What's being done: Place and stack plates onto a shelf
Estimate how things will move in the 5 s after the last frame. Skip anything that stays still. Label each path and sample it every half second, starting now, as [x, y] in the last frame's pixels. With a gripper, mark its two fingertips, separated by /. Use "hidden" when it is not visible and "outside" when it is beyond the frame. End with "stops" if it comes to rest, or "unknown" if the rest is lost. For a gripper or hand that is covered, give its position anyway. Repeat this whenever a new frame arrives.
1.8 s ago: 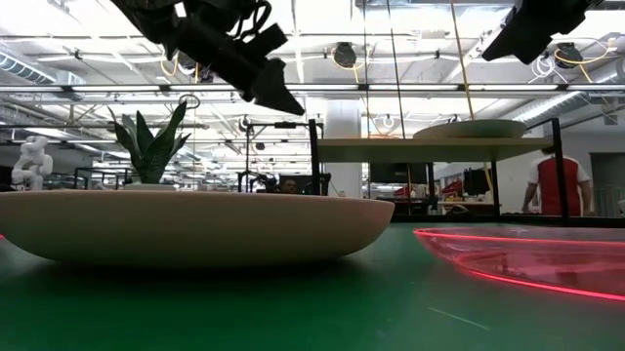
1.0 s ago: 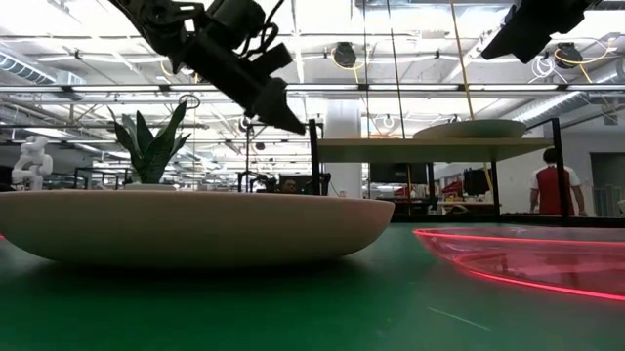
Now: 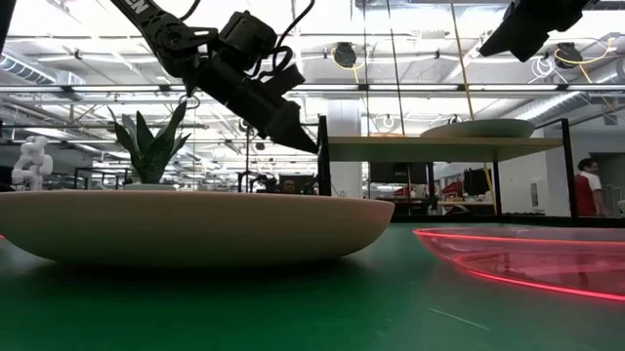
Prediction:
robot's left gripper: [316, 150]/[318, 151] [279, 150]/[280, 151] [240, 163]/[239, 164] [224, 168]/[223, 168] [204, 196]/[202, 197] [204, 186]/[201, 189] [211, 204]/[209, 208] [216, 206]/[211, 217] [209, 211]/[203, 225] [213, 223]/[208, 234] [213, 231]/[213, 231]
robot's right gripper: [478, 63]/[478, 63] [480, 68]/[480, 68] [477, 78]/[477, 78] [467, 63]/[467, 63] [464, 66]/[464, 66] [465, 83]/[465, 83] stops

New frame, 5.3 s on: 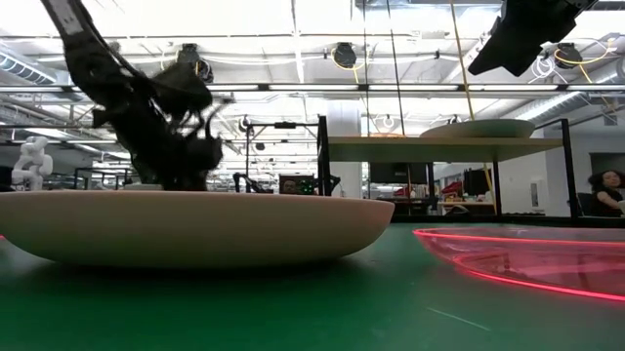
translucent orange plate: hidden [260, 128] [278, 81] [311, 52] [367, 73] [373, 117] [370, 124] [369, 132] stops
robot's left gripper: [216, 213]/[216, 213] [245, 131]/[245, 132] [261, 77]/[261, 77] [299, 57]/[299, 57] [354, 78]/[354, 78] [359, 121]/[359, 121] [356, 125]/[356, 125] [356, 121]/[356, 126] [351, 92]/[351, 96] [278, 46]/[274, 45] [233, 68]/[227, 68]
robot's right gripper: [465, 84]/[465, 84] [465, 84]/[465, 84] [465, 84]/[465, 84] [465, 84]/[465, 84] [477, 81]/[477, 81] [479, 80]/[479, 80] [479, 81]/[479, 81] [479, 81]/[479, 81] [475, 75]/[475, 75] [421, 82]/[421, 83] [358, 67]/[337, 88]

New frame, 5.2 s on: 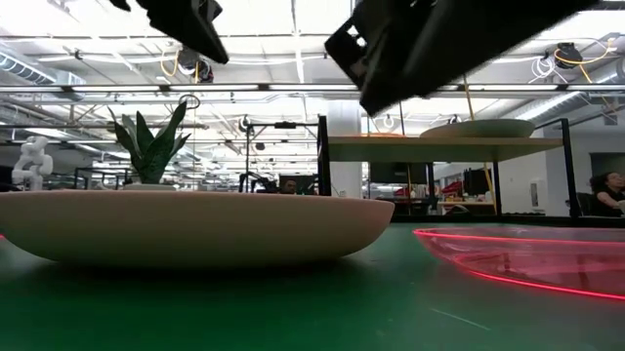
beige plate: [191, 228] [189, 228] [250, 225] [242, 227] [277, 165] [311, 102] [355, 49] [391, 59] [419, 72] [437, 86] [458, 92]
translucent pink plate: [561, 260] [561, 260] [563, 260] [590, 258] stops
robot's left gripper: [227, 63]/[222, 63] [232, 57]/[228, 55] [232, 56]/[228, 55] [233, 56]/[228, 55] [237, 52]/[232, 51] [238, 50]/[234, 49] [239, 50]/[235, 49] [239, 50]/[235, 49] [240, 48]/[237, 47] [244, 44]/[240, 43] [245, 44]/[241, 42]
robot's right gripper: [385, 114]/[349, 133] [361, 223]/[331, 219] [352, 242]/[349, 241] [351, 254]/[333, 245] [331, 243]/[330, 241] [347, 105]/[347, 105] [381, 49]/[381, 49] [402, 56]/[402, 55] [425, 71]/[425, 71] [435, 88]/[435, 88] [450, 90]/[450, 90]

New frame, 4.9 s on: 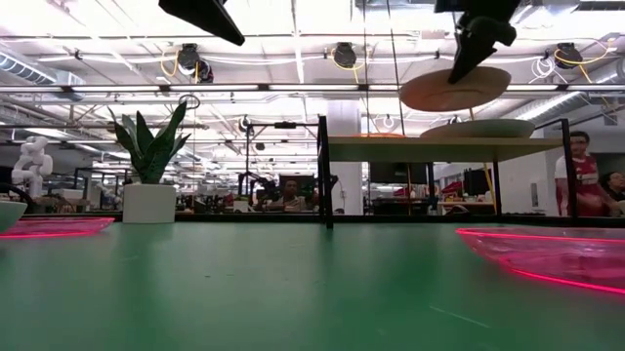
beige plate: [455, 89] [469, 107] [475, 117] [475, 120] stops
robot's left gripper: [244, 44]/[241, 43] [246, 44]/[242, 43] [246, 44]/[242, 43] [246, 44]/[242, 43] [246, 44]/[242, 43] [246, 44]/[242, 42] [260, 39]/[255, 37] [305, 43]/[296, 42] outside outside [372, 18]/[354, 26]
robot's right gripper: [447, 90]/[447, 89] [459, 109]/[459, 109] [465, 123]/[465, 123] [465, 125]/[465, 124] [465, 122]/[465, 119] [455, 102]/[456, 102] [439, 79]/[438, 83] [441, 87]/[438, 91] [441, 87]/[438, 91] [437, 76]/[435, 82] [434, 65]/[431, 72]

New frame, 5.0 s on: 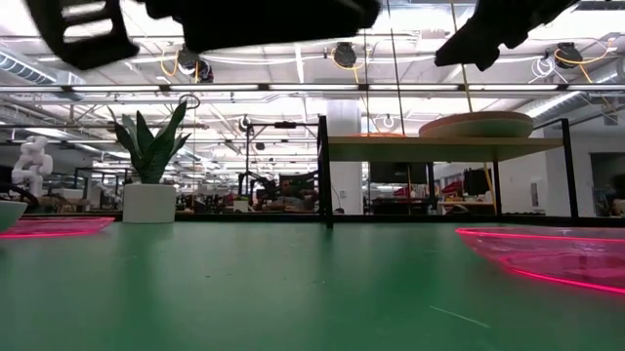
robot's left gripper: [372, 18]/[354, 26] [475, 99]/[444, 139] [456, 196]/[416, 250] [439, 218]/[397, 269] [471, 179]/[435, 231] [470, 182]/[434, 232] [464, 191]/[429, 239] [460, 195]/[427, 242] [462, 192]/[429, 239] stops
robot's right gripper: [434, 65]/[431, 72] [434, 67]/[431, 74] [442, 75]/[438, 81] [442, 75]/[438, 82] [442, 75]/[438, 82] [435, 63]/[432, 71] [446, 31]/[441, 37] outside outside outside outside

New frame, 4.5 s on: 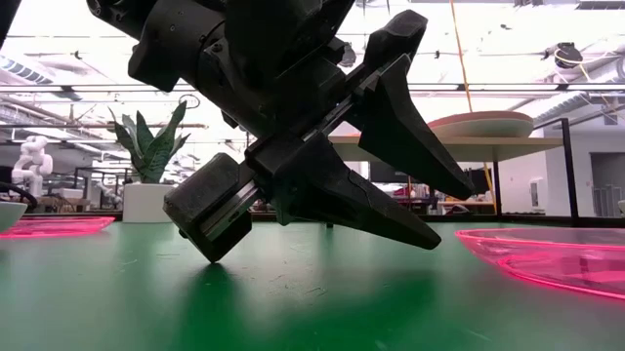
translucent pink plate: [590, 260] [587, 262] [584, 264] [571, 254] [553, 208] [555, 205] [553, 222] [552, 232] [555, 221] [557, 198] [547, 151]
robot's left gripper: [462, 192]/[429, 239] [463, 191]/[430, 238] [463, 194]/[426, 243] [461, 198]/[420, 248] [463, 195]/[424, 243] [454, 207]/[429, 236] [443, 222]/[415, 251] [432, 233]/[402, 263] [427, 238]/[408, 258] [421, 244]/[420, 245] [413, 160]/[411, 162]

